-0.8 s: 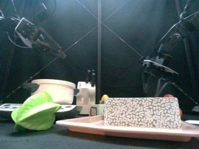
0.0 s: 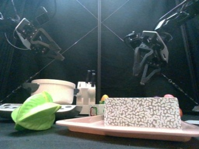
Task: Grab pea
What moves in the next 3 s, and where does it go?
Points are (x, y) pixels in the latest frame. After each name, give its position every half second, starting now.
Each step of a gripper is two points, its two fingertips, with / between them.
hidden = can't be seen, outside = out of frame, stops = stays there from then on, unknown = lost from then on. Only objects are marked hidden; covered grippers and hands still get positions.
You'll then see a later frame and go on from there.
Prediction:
left gripper: (61, 50)/(63, 59) (59, 48)/(61, 58) (56, 46)/(59, 56) (55, 47)/(59, 57) stops
right gripper: (135, 75)/(142, 84) (130, 86)/(133, 91) (126, 96)/(124, 97) (126, 107)/(124, 106) (126, 114)/(126, 111) (126, 115)/(126, 113) (125, 113)/(125, 111)

